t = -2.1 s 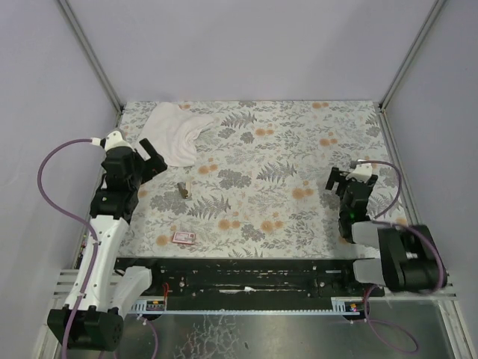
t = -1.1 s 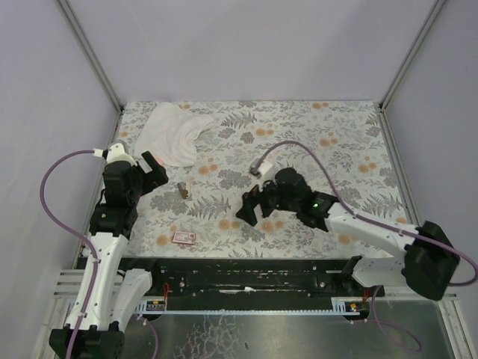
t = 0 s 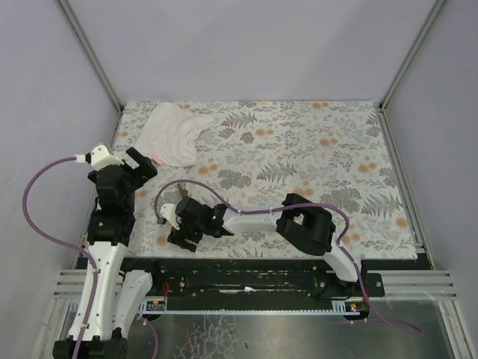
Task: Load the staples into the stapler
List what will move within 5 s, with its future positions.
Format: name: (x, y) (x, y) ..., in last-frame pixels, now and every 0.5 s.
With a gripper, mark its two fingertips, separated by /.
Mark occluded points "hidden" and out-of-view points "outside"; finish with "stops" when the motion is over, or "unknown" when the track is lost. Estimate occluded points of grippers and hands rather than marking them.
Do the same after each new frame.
robot's left gripper: (124, 172)/(148, 158) (123, 172)/(147, 158) (138, 173)/(161, 161) (147, 174)/(170, 164) (149, 174)/(171, 164) (154, 174)/(177, 165) (215, 172)/(236, 175) (239, 185)/(257, 190) (233, 192)/(246, 192) (229, 204)/(240, 201) (232, 204)/(240, 202)
robot's right gripper: (183, 247)/(188, 228) (183, 241)/(187, 230) (230, 210)/(236, 201) (235, 217)/(245, 203) (242, 217)/(255, 202) (255, 206)/(271, 193) (254, 190)/(277, 178) (269, 194)/(287, 192) (261, 194)/(267, 194) (257, 197)/(261, 197) (254, 199)/(257, 200)

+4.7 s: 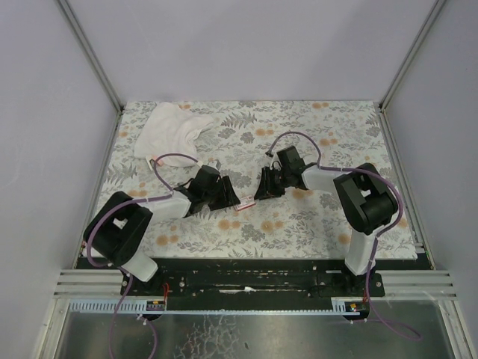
red and white staple box: (243, 203) (243, 203) (243, 203) (249, 210) (255, 211) (259, 212) stops
robot's left gripper: (230, 204)/(240, 201) (234, 204)/(240, 202) (235, 205)/(241, 203) (235, 195)/(251, 200) (249, 207)/(263, 220) (253, 212)/(261, 220) stops
robot's right gripper: (255, 197)/(259, 198) (253, 201)/(256, 201) (253, 201)/(253, 201) (259, 205)/(259, 205) (263, 208)/(263, 208) (266, 211)/(266, 211) (269, 209)/(269, 209) (270, 209)/(270, 209) (272, 207)/(272, 207) (278, 204)/(278, 204) (286, 202)/(286, 202)

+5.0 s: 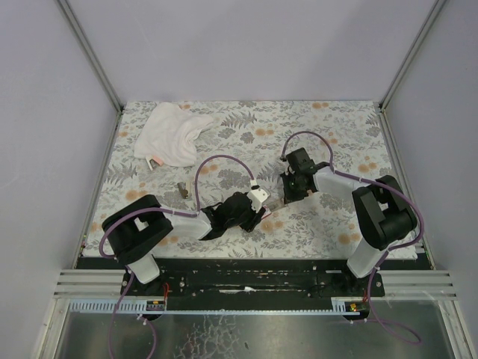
small beige stapler: (184, 190) (184, 190) (184, 190) (184, 190) (184, 190) (186, 191) (198, 189) (230, 208) (244, 218) stops
robot's left gripper: (255, 213)/(261, 219) (248, 207)/(262, 220) (208, 163)/(232, 159) (185, 187)/(208, 180) (175, 188)/(197, 178) (182, 189)/(191, 185) (193, 185)/(198, 184) (244, 205)/(246, 207) (252, 216)/(252, 219) stops
robot's right gripper: (286, 202)/(286, 202) (290, 196)/(300, 196) (286, 182)/(308, 180) (283, 181)/(305, 178) (283, 182)/(304, 180) (283, 184)/(304, 182) (276, 189)/(295, 184) (265, 191)/(271, 184) (258, 201)/(259, 196) (256, 207)/(257, 204) (254, 210)/(254, 207)

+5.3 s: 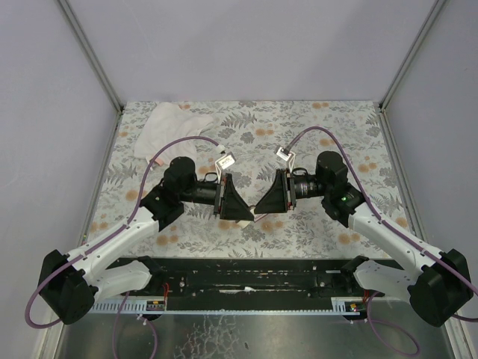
small beige stapler: (246, 218) (246, 218) (256, 225) (267, 233) (270, 235) (271, 233) (272, 231) (272, 229) (270, 226) stops
robot's left gripper: (255, 214)/(255, 217) (255, 214)/(256, 217) (253, 208)/(257, 216) (237, 196)/(252, 207) (237, 212)/(254, 224) (253, 230)/(269, 245) (266, 227)/(281, 241) (276, 230)/(279, 232) (272, 224)/(275, 227) stops
robot's right gripper: (254, 211)/(254, 209) (254, 213)/(253, 210) (253, 212)/(254, 210) (265, 227)/(269, 226) (267, 231)/(273, 230) (268, 224)/(286, 224) (283, 215)/(304, 218) (287, 214)/(308, 218) (281, 218)/(297, 224) (274, 215)/(281, 221) (272, 223)/(277, 227)

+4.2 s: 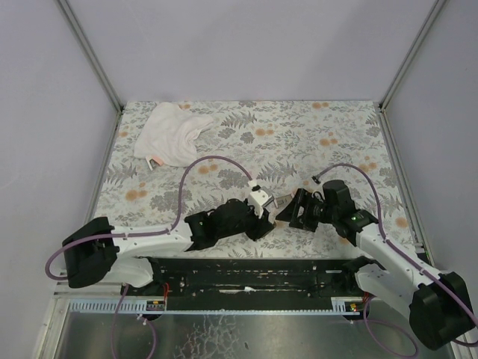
robot's left gripper: (271, 223)/(274, 226) (268, 224)/(271, 228) (269, 224)/(272, 227) (269, 224)/(272, 227) (268, 222)/(271, 225) (261, 205)/(280, 220) (253, 209)/(272, 208) (255, 220)/(269, 218) (259, 223)/(268, 222) (255, 227)/(265, 226) (265, 224)/(276, 223)
robot's right gripper: (276, 217)/(289, 224) (273, 220)/(279, 225) (271, 224)/(276, 228) (270, 225)/(273, 228) (269, 224)/(269, 224) (274, 222)/(274, 222) (274, 222)/(274, 222) (274, 222)/(274, 222) (277, 225)/(277, 225) stops

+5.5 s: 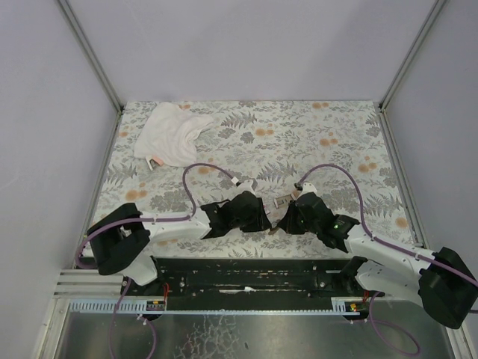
robot's left gripper: (263, 225)/(270, 224) (246, 236)/(254, 235) (236, 228)/(251, 225) (232, 219)/(248, 215) (226, 215)/(243, 211) (209, 193)/(229, 185) (164, 167)/(182, 153) (147, 167)/(163, 154) (148, 167)/(160, 158) (148, 168)/(156, 162) (146, 166)/(152, 161)
robot's right gripper: (280, 224)/(280, 224) (280, 224)/(280, 224) (281, 223)/(282, 223) (277, 221)/(286, 226) (287, 227)/(290, 228) (288, 209)/(306, 212) (285, 205)/(306, 206) stops

